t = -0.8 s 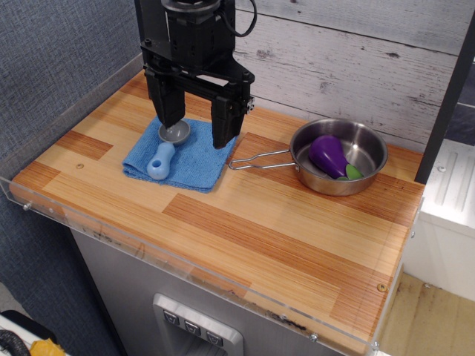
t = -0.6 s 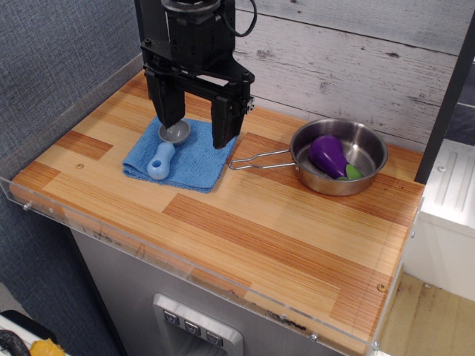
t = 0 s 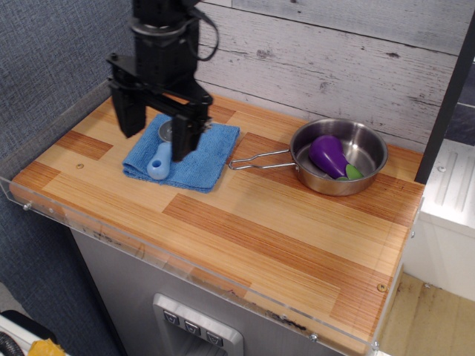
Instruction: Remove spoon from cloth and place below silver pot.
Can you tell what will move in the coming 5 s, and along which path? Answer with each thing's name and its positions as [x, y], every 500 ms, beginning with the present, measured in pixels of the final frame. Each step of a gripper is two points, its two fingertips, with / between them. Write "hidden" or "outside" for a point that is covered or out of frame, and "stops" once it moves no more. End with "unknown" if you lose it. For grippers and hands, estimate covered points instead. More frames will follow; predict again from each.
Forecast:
black robot gripper: [131, 136]/[180, 159] [104, 138]/[152, 159] [104, 144]/[151, 161] [105, 149]/[151, 162] [113, 156]/[158, 169] [124, 162]/[169, 175] [133, 161]/[178, 176] [135, 157]/[180, 172] [141, 148]/[185, 162] [147, 151]/[186, 164] [153, 156]/[179, 165]

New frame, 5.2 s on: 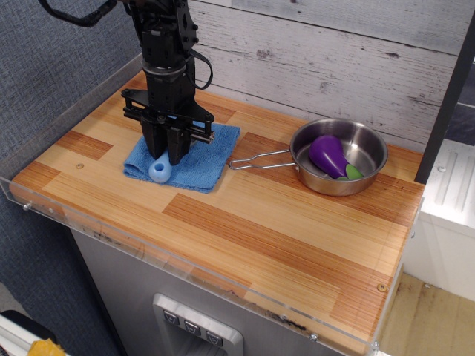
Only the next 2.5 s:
blue-handled grey spoon: [168, 151] [172, 153] [192, 142] [247, 206] [272, 233] [276, 247]
black robot gripper: [157, 158]/[175, 164] [160, 159]/[179, 165] [179, 148]/[200, 155] [235, 216]/[257, 224] [260, 242]/[284, 251] [255, 237]/[291, 247]

